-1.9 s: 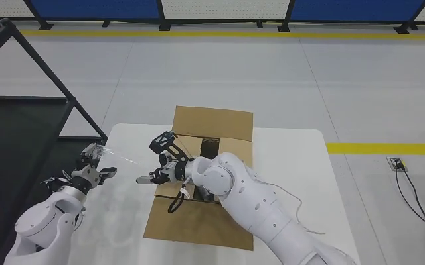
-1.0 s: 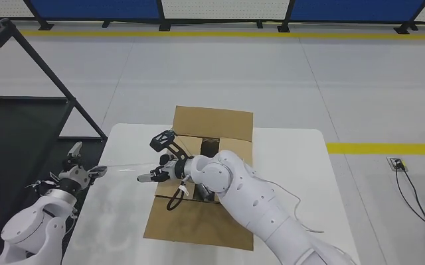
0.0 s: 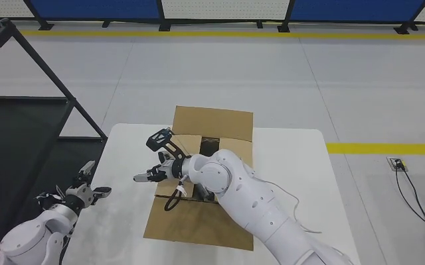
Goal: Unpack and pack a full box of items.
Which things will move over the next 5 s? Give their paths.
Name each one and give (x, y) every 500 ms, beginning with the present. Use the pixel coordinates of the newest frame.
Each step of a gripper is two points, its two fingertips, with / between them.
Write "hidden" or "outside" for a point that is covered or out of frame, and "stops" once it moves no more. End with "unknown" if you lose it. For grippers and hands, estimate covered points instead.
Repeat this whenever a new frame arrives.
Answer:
brown cardboard box: (204, 178) (204, 178) (204, 178) (204, 178) (204, 176) (206, 164) (207, 164) (207, 164) (207, 164) (207, 167) (206, 171)
clear packing tape strip: (141, 184) (151, 186) stops
robot's left gripper: (107, 190)/(91, 159) (121, 189)/(107, 160) (132, 189)/(114, 157) (134, 210)/(130, 187) (155, 214)/(152, 193) (155, 184)/(143, 160) (160, 175)/(150, 149) (163, 170)/(154, 143) (167, 172)/(160, 145) (169, 172)/(164, 146) (167, 170)/(161, 143)
robot's right gripper: (134, 180)/(162, 157) (131, 175)/(160, 151) (142, 173)/(168, 148) (179, 164)/(205, 142) (196, 150)/(218, 135) (213, 142)/(235, 130) (240, 107)/(259, 114) (240, 115)/(252, 124) (247, 110)/(249, 115) (242, 116)/(242, 118) (240, 134)/(242, 137)

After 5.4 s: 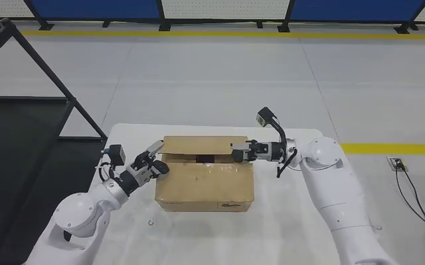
clear packing tape strip: (153, 187) (153, 187) (153, 187) (153, 187) (153, 187) (153, 187) (153, 186) (153, 185) (152, 178) (147, 165) (143, 158)
robot's left gripper: (165, 166)/(161, 140) (148, 151)/(133, 125) (107, 157)/(80, 134) (121, 170)/(100, 146) (135, 194)/(115, 165) (147, 190)/(134, 159) (137, 173)/(115, 146) (146, 189)/(131, 158) (155, 181)/(141, 150) (143, 161)/(119, 135) (119, 149)/(81, 132)
robot's right gripper: (232, 144)/(234, 153) (227, 151)/(231, 160) (228, 153)/(232, 161) (228, 153)/(232, 161) (224, 156)/(229, 163) (223, 157)/(228, 164) (221, 159)/(228, 165) (222, 161)/(228, 167) (220, 163)/(227, 168) (217, 164)/(225, 169) (217, 164)/(226, 170)

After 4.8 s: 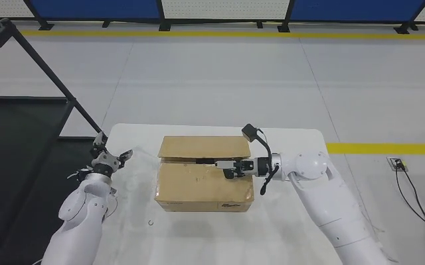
clear packing tape strip: (142, 156) (144, 162) (148, 162) (153, 159) (149, 154) (145, 149) (137, 153) (130, 157) (124, 151) (137, 146) (154, 141)
robot's left gripper: (130, 153)/(98, 132) (128, 164)/(97, 144) (145, 174)/(121, 149) (150, 161)/(128, 135) (145, 148)/(116, 126) (136, 139)/(98, 121) (118, 136)/(74, 123) (105, 147)/(59, 139) (97, 141)/(48, 135) (113, 131)/(65, 123) (152, 126)/(118, 112)
robot's right gripper: (217, 164)/(225, 169) (216, 165)/(225, 170) (213, 166)/(223, 170) (213, 170)/(224, 173) (215, 167)/(224, 169) (231, 143)/(233, 158) (234, 139)/(238, 157) (233, 140)/(237, 156) (231, 140)/(237, 157) (234, 138)/(239, 156) (237, 142)/(242, 160)

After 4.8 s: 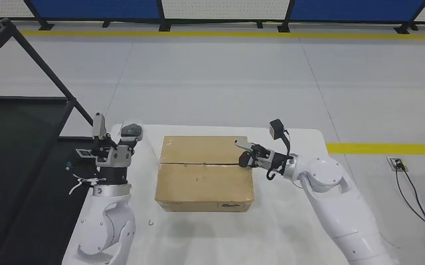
clear packing tape strip: (145, 142) (166, 140) (183, 150) (191, 158) (196, 165) (198, 168) stops
robot's left gripper: (135, 127)/(95, 115) (173, 129)/(147, 114) (200, 138)/(190, 121) (212, 144)/(210, 128) (221, 148)/(224, 133) (185, 123)/(166, 108) (123, 140)/(93, 123) (143, 152)/(122, 125) (157, 155)/(145, 126) (160, 155)/(149, 127) (161, 153)/(148, 125)
robot's right gripper: (236, 140)/(241, 158) (238, 142)/(243, 160) (242, 141)/(245, 159) (245, 140)/(247, 157) (251, 139)/(251, 155) (249, 151)/(249, 161) (241, 165)/(248, 174) (240, 169)/(247, 174) (234, 167)/(245, 176) (231, 161)/(241, 171) (228, 159)/(239, 171)

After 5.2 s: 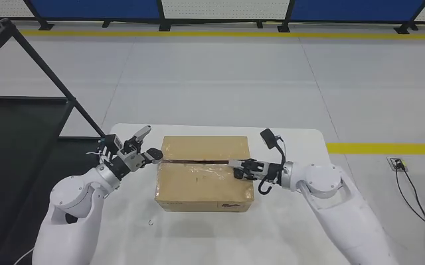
robot's left gripper: (160, 153)/(147, 125) (159, 154)/(145, 126) (160, 155)/(146, 127) (159, 155)/(143, 127) (158, 154)/(139, 125) (157, 153)/(135, 124) (157, 153)/(134, 124) (154, 154)/(130, 125) stops
robot's right gripper: (227, 161)/(236, 169) (230, 167)/(233, 170) (229, 166)/(246, 178) (231, 167)/(243, 174) (232, 170)/(244, 174) (232, 168)/(245, 170) (233, 170)/(247, 171) (233, 170)/(243, 171) (235, 169)/(244, 170) (238, 167)/(238, 167) (239, 167)/(241, 167)

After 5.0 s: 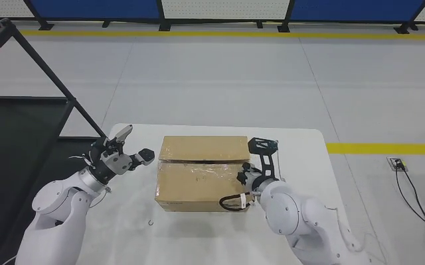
robot's left gripper: (153, 154)/(128, 124) (153, 153)/(127, 123) (152, 152)/(126, 122) (151, 151)/(124, 121) (151, 153)/(124, 123) (148, 157)/(119, 130) (139, 160)/(107, 135) (131, 162)/(102, 140) stops
robot's right gripper: (239, 167)/(241, 167) (236, 167)/(245, 168) (238, 169)/(240, 169) (235, 170)/(236, 170) (237, 168)/(238, 168) (220, 167)/(259, 167) (220, 173)/(262, 165) (222, 174)/(254, 167) (218, 172)/(253, 168) (230, 169)/(240, 169) (234, 171)/(242, 170)

